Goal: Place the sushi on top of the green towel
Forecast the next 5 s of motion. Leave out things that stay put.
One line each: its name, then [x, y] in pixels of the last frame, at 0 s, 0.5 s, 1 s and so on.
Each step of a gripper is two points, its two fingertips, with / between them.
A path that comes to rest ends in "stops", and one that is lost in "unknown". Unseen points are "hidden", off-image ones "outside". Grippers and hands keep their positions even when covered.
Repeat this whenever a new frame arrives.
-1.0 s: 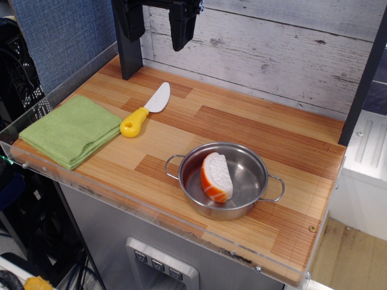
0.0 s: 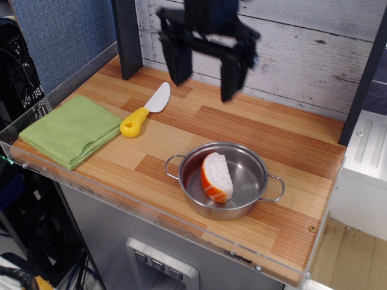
orange and white toy sushi: [216, 177] [216, 177] [216, 177] [215, 179] [214, 180] [213, 180] [220, 169] [202, 95] [123, 53] [79, 61] [56, 97]
black robot gripper: [180, 84]/[227, 101] [183, 126]/[230, 144] [187, 168]/[233, 187] [187, 179]/[233, 197] [187, 191]/[232, 208] [190, 198]/[227, 209] [199, 188]/[229, 198] [180, 117]/[210, 125] [100, 72]/[126, 79] [48, 84]/[73, 90] [27, 117]/[48, 122]

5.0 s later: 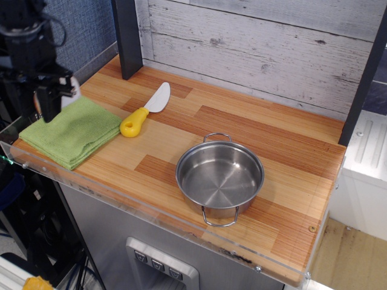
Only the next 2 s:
orange and white toy sushi: [56, 97] [51, 110] [50, 121] stops
black robot gripper: [27, 117]/[48, 122] [18, 124]/[46, 130] [13, 126]/[51, 132] [25, 89]/[66, 96] [48, 38]/[91, 48]

